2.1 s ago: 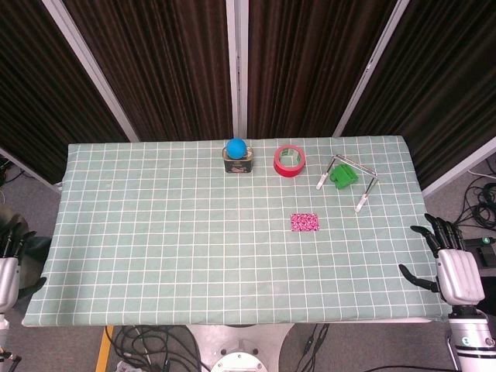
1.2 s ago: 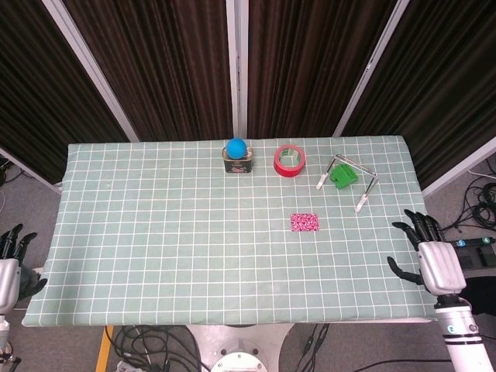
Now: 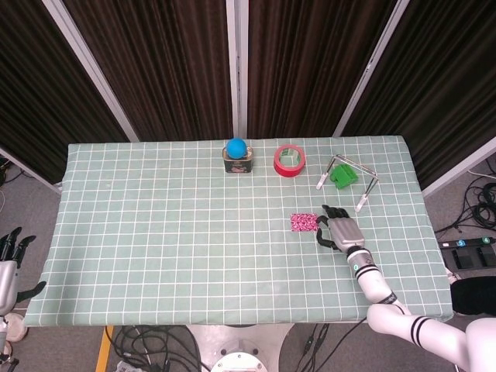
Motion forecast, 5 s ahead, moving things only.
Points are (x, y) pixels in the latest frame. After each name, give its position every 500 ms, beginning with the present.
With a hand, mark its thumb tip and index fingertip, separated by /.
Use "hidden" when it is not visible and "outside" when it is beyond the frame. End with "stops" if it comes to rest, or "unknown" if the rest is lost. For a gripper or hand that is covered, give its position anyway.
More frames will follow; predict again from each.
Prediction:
pink patterned playing card: (305, 222) (297, 223) (288, 224) (287, 224) (283, 224) (264, 227) stops
pink patterned playing card: hidden (305, 222) (305, 222) (305, 222) (303, 223) (295, 223) (295, 223) (295, 223) (295, 223) (293, 225) (293, 236)
left robot hand: (45, 282)/(35, 236) (44, 283)/(34, 238) (41, 285)/(31, 239) (42, 284)/(31, 238) (41, 285)/(30, 239) (38, 288)/(26, 242) (40, 286)/(29, 241) stops
right robot hand: (319, 229)/(317, 222) (308, 229)/(305, 222) (290, 231)/(287, 223) (304, 230)/(302, 222) (300, 232)/(299, 224) (282, 233)/(280, 226) (301, 226)/(300, 218) (300, 230)/(299, 223) (305, 230)/(302, 222) (298, 227)/(296, 219) (299, 238)/(297, 230)

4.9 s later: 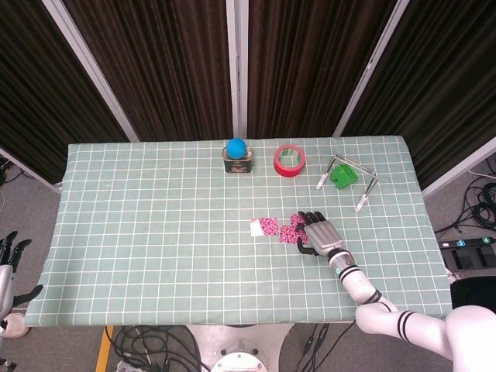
pink patterned playing card: (305, 222) (305, 222) (305, 222) (305, 222) (304, 222) (304, 222) (304, 222) (305, 221) (289, 219) (265, 226) (262, 227)
right robot hand: (299, 238)/(297, 230) (300, 238)/(298, 229) (308, 235)/(305, 214) (306, 232)/(305, 213) (305, 232)/(304, 213) (305, 231)/(304, 212) (305, 231)/(304, 212) (306, 230)/(305, 212) (291, 229)/(289, 210) (267, 236)/(265, 216) (265, 236)/(263, 217)

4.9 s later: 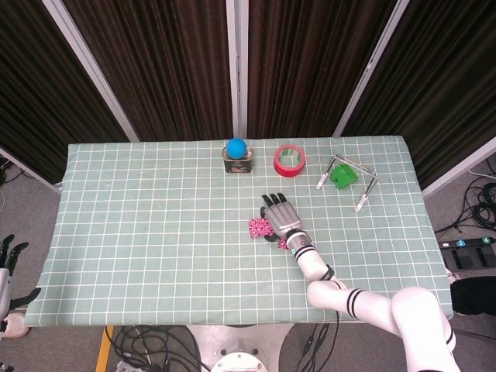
pink patterned playing card: (292, 241) (292, 241) (292, 241) (292, 241) (292, 241) (292, 241) (292, 241) (293, 242) (285, 234) (263, 227) (261, 228)
right robot hand: (264, 236)/(263, 217) (267, 236)/(264, 217) (265, 237)/(263, 218) (284, 241)/(281, 218) (289, 248)/(287, 226) (292, 252)/(291, 232) (291, 252)/(291, 232) (292, 252)/(291, 232) (286, 243)/(284, 224) (267, 237)/(263, 217) (262, 238)/(258, 219)

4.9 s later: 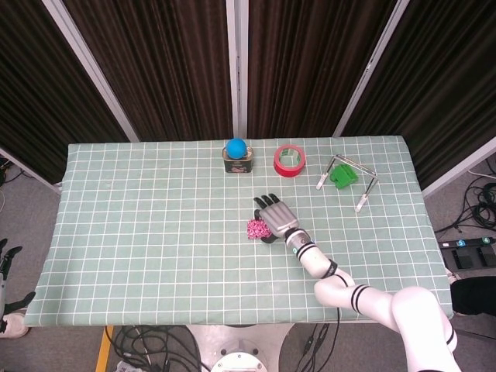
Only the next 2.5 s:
left robot hand: (34, 292)/(22, 247) (35, 292)/(23, 247) (36, 291)/(23, 246) (35, 291)/(22, 246) (35, 290)/(22, 245) (41, 284)/(29, 238)
right robot hand: (261, 239)/(257, 219) (264, 237)/(259, 218) (265, 237)/(261, 217) (266, 236)/(261, 215) (285, 230)/(280, 204) (339, 232)/(342, 199)

